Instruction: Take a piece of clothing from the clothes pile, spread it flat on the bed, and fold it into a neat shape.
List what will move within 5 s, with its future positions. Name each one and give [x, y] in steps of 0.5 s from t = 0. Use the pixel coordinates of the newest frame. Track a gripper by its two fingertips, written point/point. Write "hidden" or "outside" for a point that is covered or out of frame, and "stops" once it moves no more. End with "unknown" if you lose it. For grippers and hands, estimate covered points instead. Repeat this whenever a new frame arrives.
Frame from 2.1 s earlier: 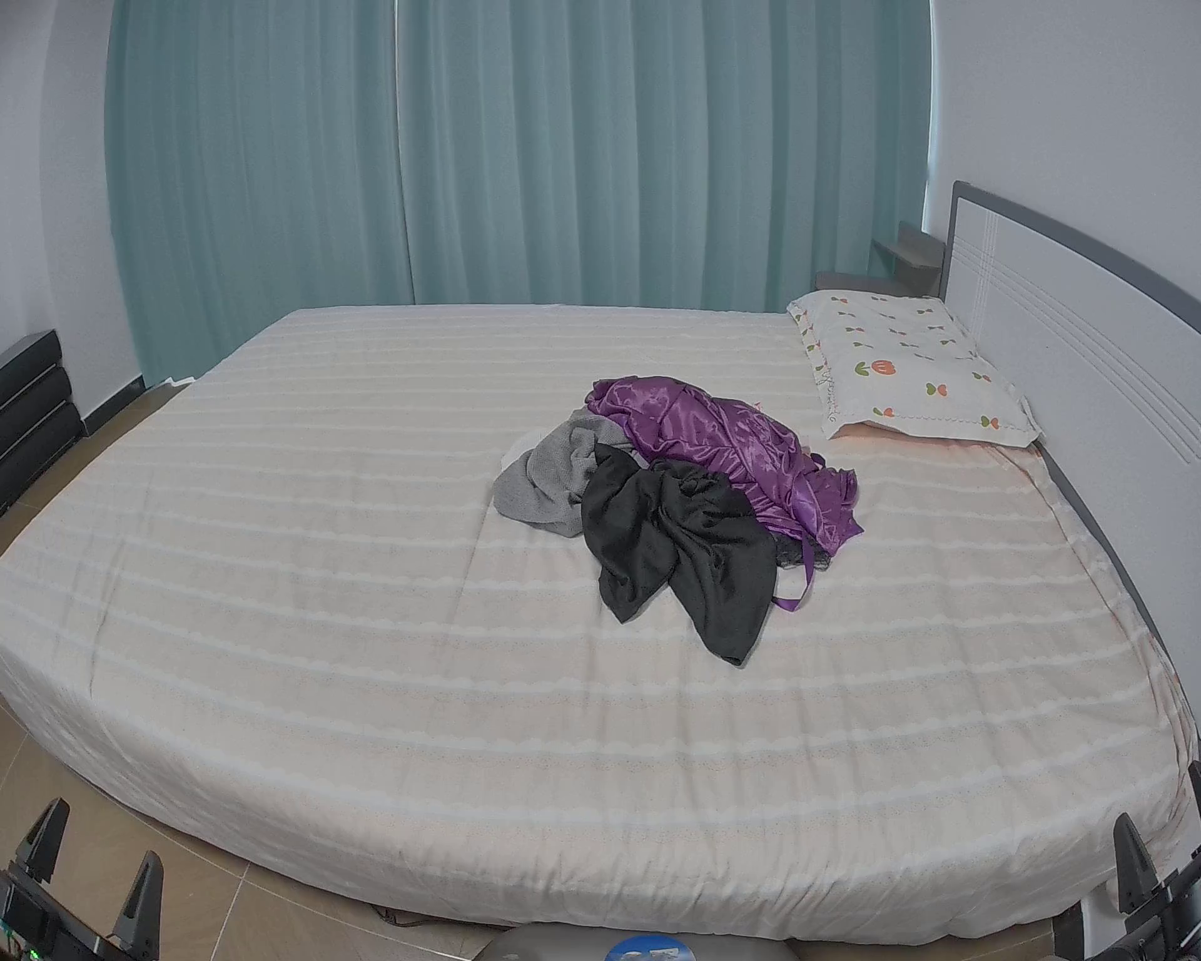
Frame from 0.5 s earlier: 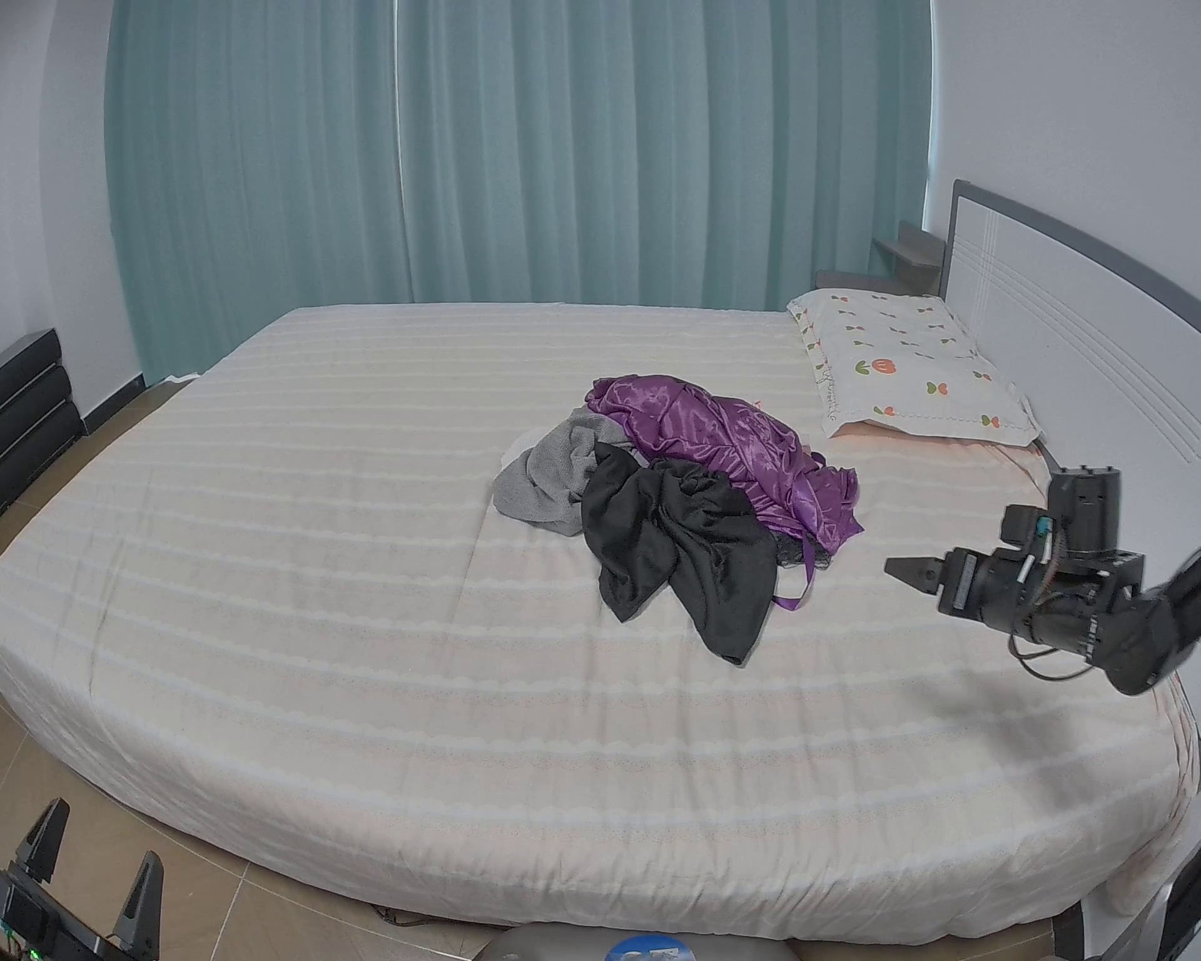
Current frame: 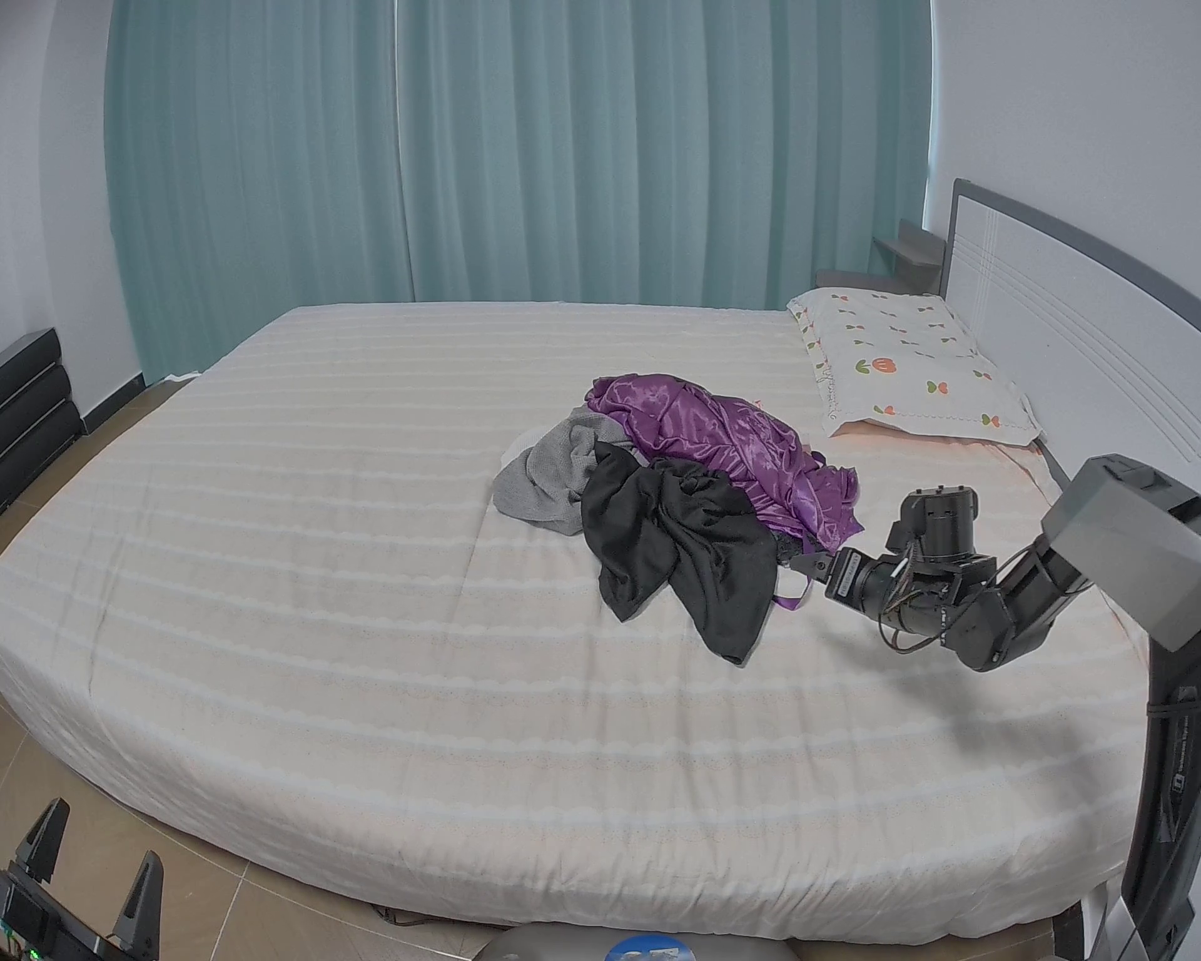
black shirt: [683, 544] [683, 544] [683, 544] [684, 544] [688, 544] [694, 553] [711, 567] [717, 573] [719, 574] stops
robot's left gripper: [64, 802]/[151, 853] [64, 802]/[151, 853] [64, 802]/[151, 853] [64, 802]/[151, 853] [65, 802]/[151, 853] [63, 800]/[150, 853] [32, 771]/[111, 820] [100, 697]/[178, 745] [268, 688]/[354, 719] [404, 701]/[495, 715] [514, 657]/[605, 667]
robot's right gripper: [795, 566]/[856, 595] [726, 603]/[787, 633] [701, 595]/[761, 625] [720, 613]/[723, 615] [749, 609]/[752, 611] [786, 576]/[790, 578] [795, 525]/[798, 528] [800, 522]/[803, 524] [800, 530]/[803, 532] [796, 535]/[799, 537] [803, 503]/[806, 505]

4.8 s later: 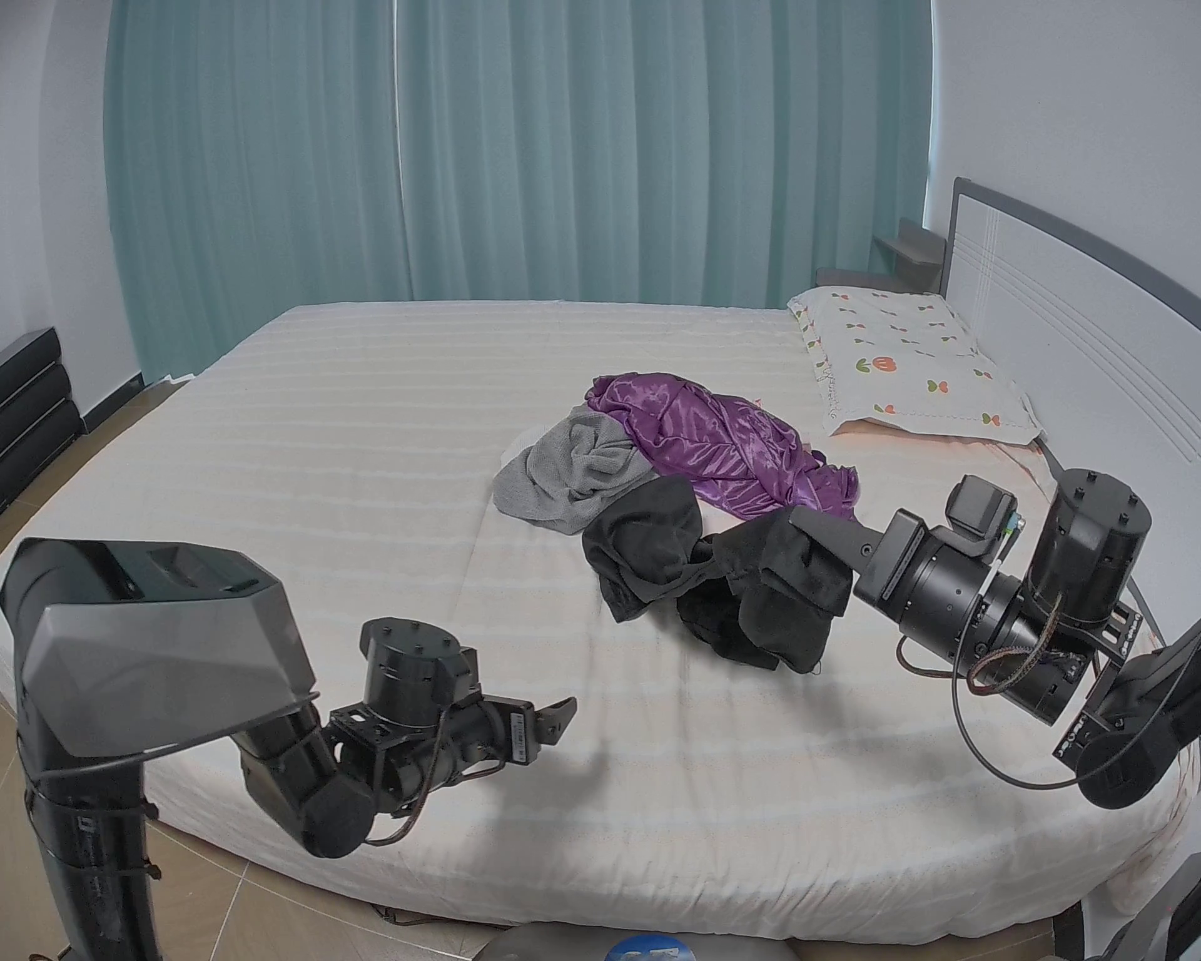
black shirt: [719, 572] [738, 582] [739, 582] [755, 572] [746, 548] [712, 560] [672, 602] [646, 634] [644, 624] [646, 616] [652, 618]
robot's left gripper: [475, 686]/[566, 699] [563, 638]/[654, 649] [581, 601]/[668, 605] [590, 562]/[617, 561] [513, 534]/[519, 533] [444, 396]/[451, 392] [454, 500]/[460, 495] [466, 600]/[472, 595] [455, 612]/[461, 608] [442, 598]/[448, 594] [437, 593]/[442, 588]
robot's right gripper: [799, 517]/[802, 519] [800, 497]/[803, 499] [788, 489]/[791, 492] [830, 467]/[832, 470] [870, 452]/[873, 455] [891, 296]/[894, 300] [855, 493]/[857, 495] [858, 564]/[861, 567] stops

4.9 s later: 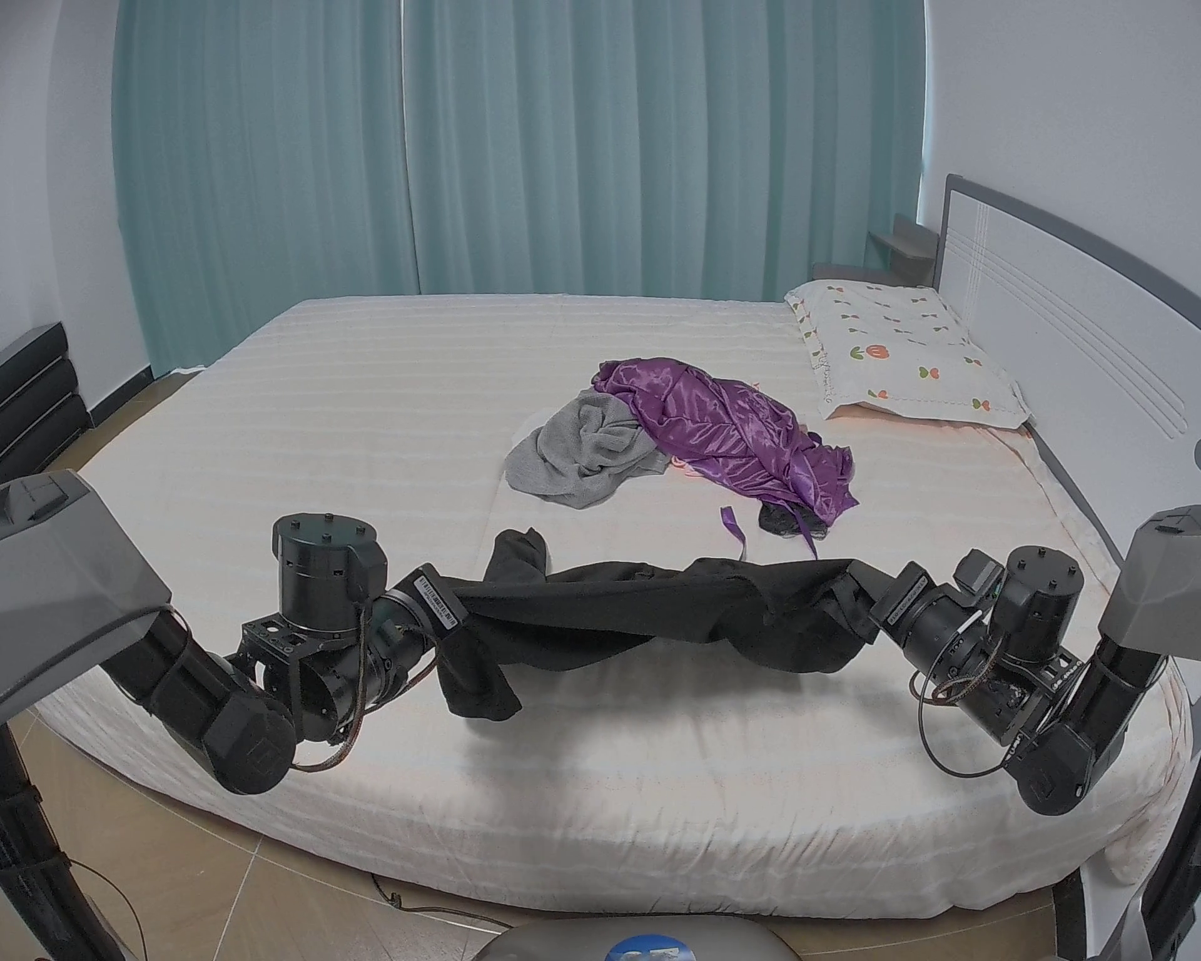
black shirt: [649, 618] [664, 619] [666, 623] [667, 625] [669, 626] [672, 638] [673, 633] [677, 591] [664, 531] [661, 577] [658, 636]
robot's left gripper: [437, 594]/[442, 589] [436, 592]/[442, 588] [433, 585]/[438, 581] [425, 575]/[431, 571] [422, 575]/[428, 571] [421, 591]/[426, 586] [403, 612]/[409, 608] [369, 563]/[375, 558] [389, 409]/[396, 402] [460, 448]/[466, 443] [484, 498]/[490, 494]
robot's right gripper: [858, 568]/[860, 571] [856, 565]/[859, 568] [850, 555]/[852, 557] [840, 549]/[842, 551] [834, 531]/[837, 534] [851, 552]/[854, 555] [904, 572]/[906, 575] [993, 466]/[994, 470] [1014, 305]/[1016, 310] [913, 343]/[916, 347] [864, 420]/[866, 423]

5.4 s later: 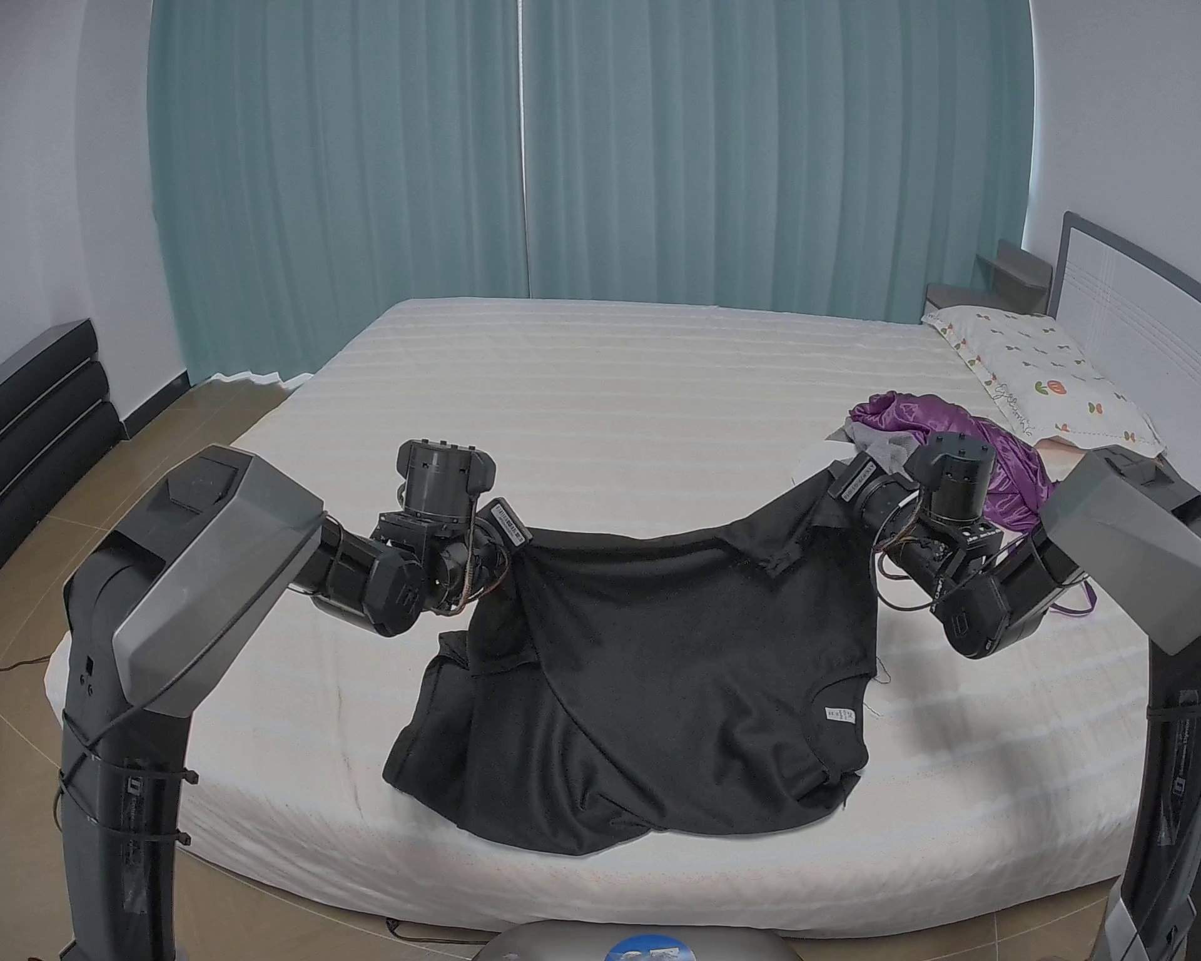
black shirt: [655, 681] [649, 683] [642, 684] [632, 684] [631, 691] [634, 696] [634, 696] [634, 696] [632, 694] [624, 689] [619, 686]
robot's left gripper: [495, 540]/[501, 536] [468, 575]/[527, 523] [452, 590]/[511, 541] [425, 545]/[483, 493] [428, 597]/[503, 576] [430, 602]/[501, 563] [436, 663]/[510, 626] [453, 641]/[523, 599] [463, 600]/[466, 597] [424, 531]/[427, 528] [399, 497]/[402, 493]
robot's right gripper: [835, 470]/[838, 473] [799, 485]/[848, 530] [811, 506]/[860, 550] [838, 512]/[881, 563] [835, 540]/[880, 590] [837, 556]/[880, 609] [844, 570]/[881, 631] [843, 582]/[878, 643] [842, 589]/[876, 650] stops

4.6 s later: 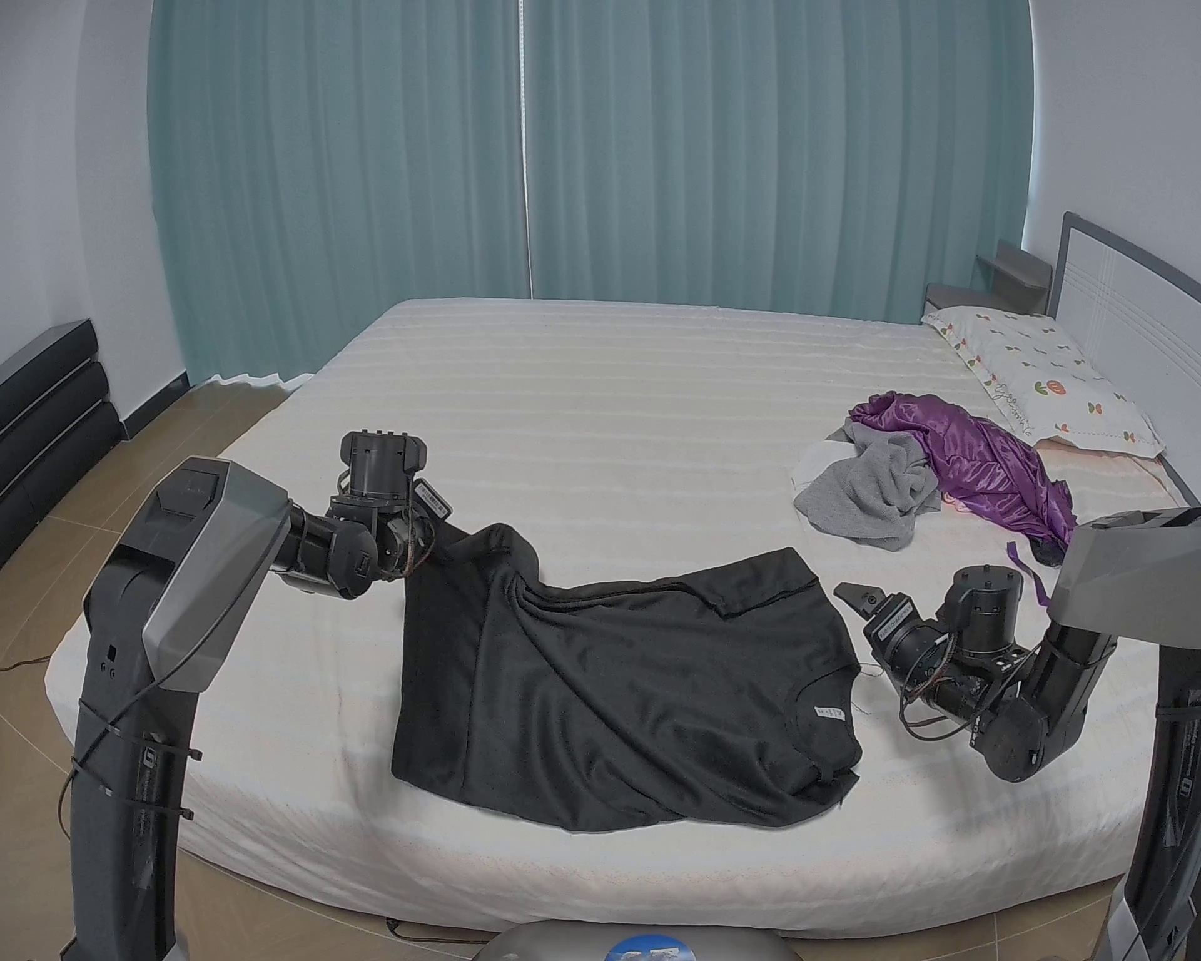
robot's left gripper: [415, 521]/[418, 518] [395, 506]/[407, 492] [365, 577]/[416, 523] [364, 694]/[425, 637] [382, 744]/[446, 689] [399, 723]/[405, 716] [382, 710]/[385, 707] [365, 691]/[368, 687] [362, 688]/[365, 684] [350, 673]/[353, 670] [346, 655]/[349, 652]
robot's right gripper: [840, 592]/[876, 652] [842, 589]/[876, 649] [846, 601]/[881, 660] [848, 623]/[885, 681] [846, 646]/[887, 701] [841, 664]/[885, 714] [833, 712]/[885, 750] [803, 745]/[859, 775] [820, 733]/[834, 741] [854, 670]/[856, 672] [857, 576]/[860, 579]

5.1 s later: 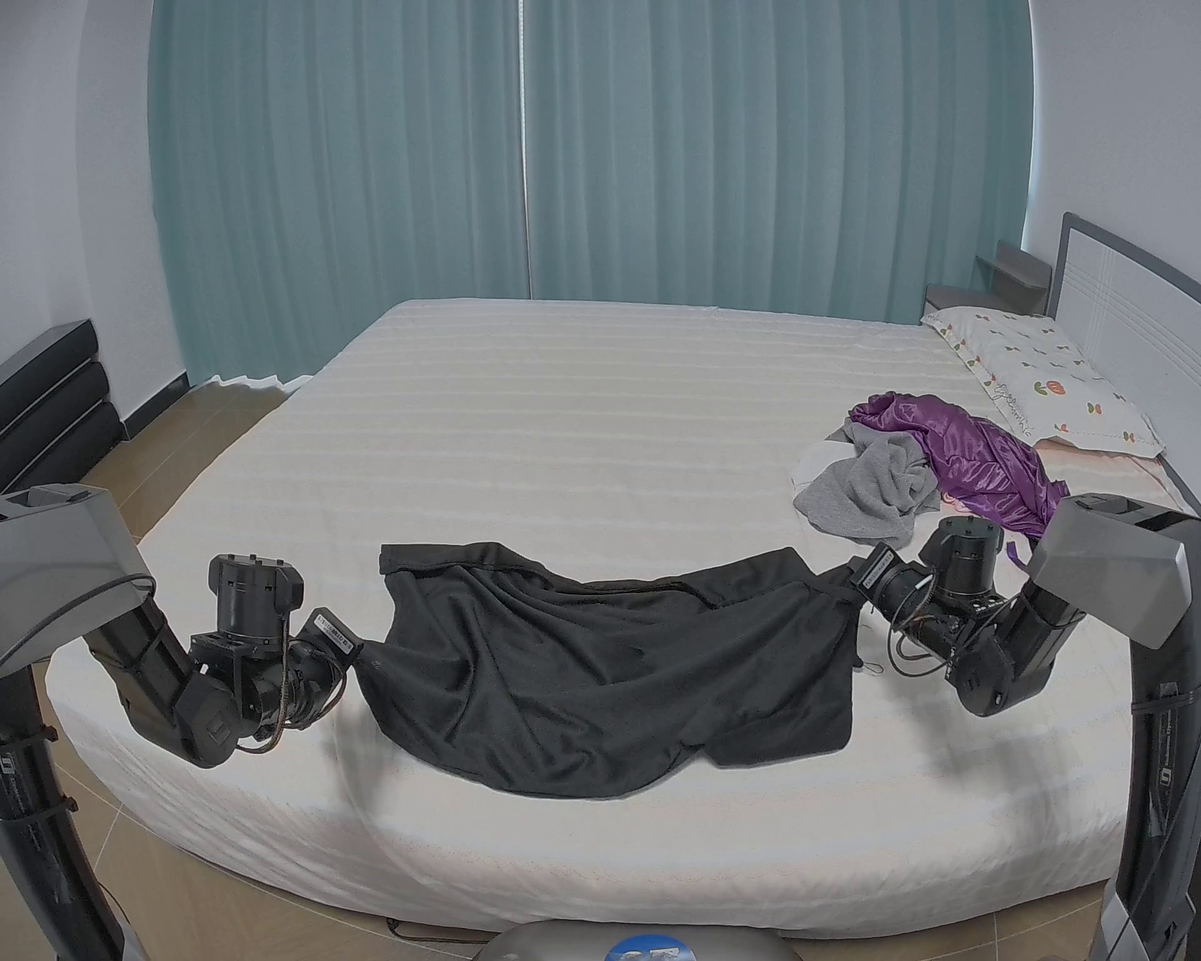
robot's right gripper: [854, 563]/[857, 566] [831, 550]/[867, 586] [842, 615]/[888, 659] [797, 693]/[850, 729] [825, 714]/[828, 716] [857, 697]/[860, 699] [841, 653]/[844, 655] [804, 619]/[851, 668] [838, 649]/[884, 699] [801, 718]/[856, 757] [782, 705]/[838, 746]

